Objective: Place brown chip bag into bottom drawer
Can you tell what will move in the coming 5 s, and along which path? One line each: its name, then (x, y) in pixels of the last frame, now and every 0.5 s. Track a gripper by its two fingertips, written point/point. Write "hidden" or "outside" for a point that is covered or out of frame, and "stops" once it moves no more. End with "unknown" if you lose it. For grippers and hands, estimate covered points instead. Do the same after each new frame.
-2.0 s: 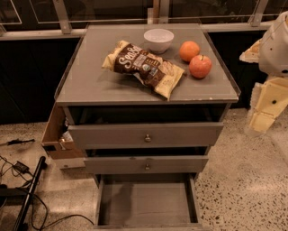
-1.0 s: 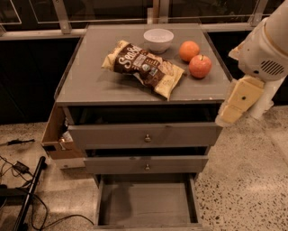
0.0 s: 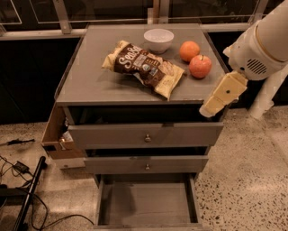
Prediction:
robot gripper: (205, 113)/(225, 51) (185, 106)/(211, 50) (167, 97)/(195, 48) (152, 90)/(181, 48) (140, 86)/(169, 49) (135, 88)/(162, 53) (132, 89)/(159, 56) (133, 88)/(157, 59) (134, 88)/(155, 62) (139, 84)/(155, 64) (144, 80)/(154, 66)

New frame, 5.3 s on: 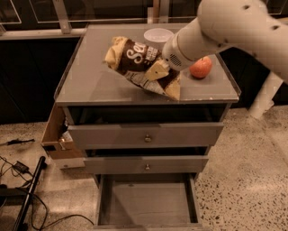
brown chip bag: (144, 67) (149, 69) (155, 71) (161, 101) (166, 130) (170, 150) (164, 159) (155, 173) (147, 180) (142, 184) (140, 189)
robot gripper: (147, 77)/(154, 67) (152, 80)/(160, 69) (157, 82)/(165, 71) (164, 112)/(171, 98) (172, 142)/(178, 126) (177, 162)/(182, 144) (170, 172)/(175, 155) (160, 186)/(164, 171) (153, 193)/(157, 179) (147, 196)/(151, 183) (144, 200)/(148, 187)

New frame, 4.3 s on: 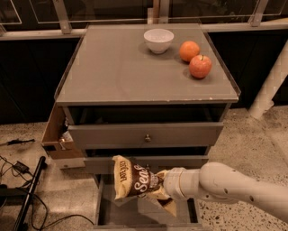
brown chip bag: (143, 183) (141, 188) (138, 193) (136, 197) (135, 198) (136, 198) (137, 198) (137, 196) (135, 194) (134, 193) (133, 192)
robot gripper: (148, 195)/(152, 181) (145, 199)/(149, 186) (143, 202)/(146, 190) (140, 205)/(144, 194) (139, 207)/(143, 195) (140, 207)/(144, 195) (141, 206)/(144, 195) (140, 204)/(144, 193) (139, 202)/(142, 191) (138, 200)/(141, 190) (137, 198)/(140, 188)

